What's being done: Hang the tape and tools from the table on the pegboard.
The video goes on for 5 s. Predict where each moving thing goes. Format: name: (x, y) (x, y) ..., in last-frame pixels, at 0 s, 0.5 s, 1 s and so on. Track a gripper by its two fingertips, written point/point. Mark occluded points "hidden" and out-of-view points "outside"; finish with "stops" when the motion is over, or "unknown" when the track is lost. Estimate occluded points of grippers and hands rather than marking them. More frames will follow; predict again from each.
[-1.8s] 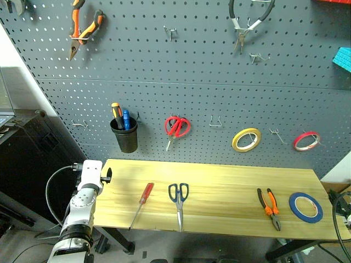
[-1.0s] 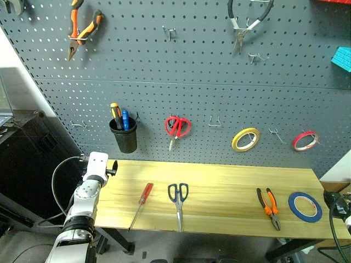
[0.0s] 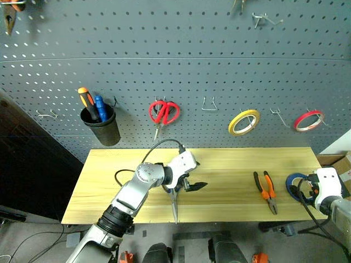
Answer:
blue tape roll: (301, 188) (302, 181) (307, 187) (336, 173) (307, 133) (285, 116) (276, 115) (276, 115) (278, 117) (278, 118) (279, 120)
orange and black pliers: (267, 192) (267, 187) (270, 189) (271, 188) (270, 187) (269, 187) (268, 186) (267, 185) (269, 187) (263, 173) (234, 126)
left gripper: (200, 164)/(208, 184) (219, 163)/(224, 187) (222, 168)/(225, 194) (227, 153)/(234, 179) (224, 137)/(235, 161) (222, 130)/(234, 153) (215, 134)/(227, 157) (212, 140)/(222, 162) (212, 142)/(222, 163) (194, 147)/(205, 165) (171, 140)/(186, 154)
right gripper: (290, 186)/(307, 178) (279, 182)/(296, 170) (293, 188)/(301, 181) (323, 178)/(329, 174) (288, 142)/(295, 138) (266, 132)/(283, 129) (258, 158)/(274, 151) (256, 181)/(268, 171) (261, 187)/(271, 181) (257, 174)/(265, 171) (227, 132)/(237, 129)

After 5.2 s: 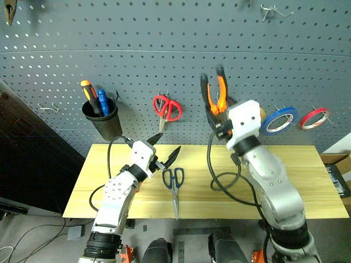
orange and black pliers: (217, 101) (202, 62) (210, 91) (214, 93) (218, 95) (220, 96) (219, 96) (218, 96) (216, 96) (219, 96) (221, 96)
blue-handled scissors: (174, 190) (174, 190) (173, 190) (174, 190) (175, 190) (176, 190) (177, 190) (173, 183) (168, 172) (166, 152) (165, 131)
left gripper: (163, 133)/(181, 146) (175, 131)/(192, 147) (174, 128)/(191, 143) (171, 153)/(186, 164) (168, 178)/(182, 185) (170, 189)/(182, 192) (174, 189)/(180, 190) (168, 185)/(173, 187) (162, 175)/(167, 178) (160, 154)/(166, 159) (157, 133)/(164, 141)
right gripper: (211, 111)/(222, 107) (197, 75)/(207, 72) (205, 103)/(214, 99) (202, 134)/(214, 124) (200, 165)/(213, 148) (199, 179)/(213, 159) (201, 180)/(214, 160) (201, 179)/(215, 160) (203, 178)/(218, 158) (207, 178)/(221, 156) (211, 178)/(225, 154)

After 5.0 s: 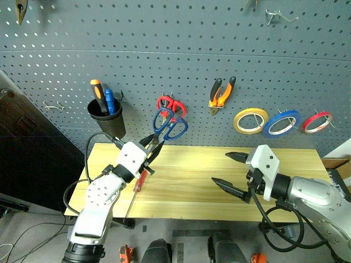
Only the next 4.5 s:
blue tape roll: (281, 124) (281, 124) (281, 124) (284, 124) (284, 124) (281, 124) (280, 124) (287, 133) (284, 134) (282, 137)
orange and black pliers: (221, 96) (221, 96) (221, 96) (222, 96) (222, 96) (220, 97) (220, 97) (228, 103) (226, 105) (224, 110)
blue-handled scissors: (165, 131) (166, 122) (174, 118) (171, 118) (168, 118) (173, 116) (173, 117) (179, 119) (177, 121) (177, 125)
red-handled screwdriver: (136, 193) (136, 193) (136, 193) (136, 193) (135, 193) (133, 191) (131, 187) (128, 93) (105, 85) (118, 115)
left gripper: (157, 133)/(164, 141) (160, 124)/(166, 130) (161, 127)/(176, 138) (141, 157)/(159, 170) (124, 185)/(139, 191) (126, 188)/(137, 192) (129, 185)/(134, 187) (126, 93)/(132, 95) (101, 84)/(108, 85) (102, 89)/(126, 92)
right gripper: (211, 178)/(225, 154) (211, 172)/(225, 148) (211, 168)/(226, 145) (202, 174)/(218, 154) (195, 186)/(209, 165) (194, 186)/(208, 165) (195, 184)/(208, 160) (200, 170)/(212, 144) (205, 167)/(216, 141) (206, 165)/(218, 140)

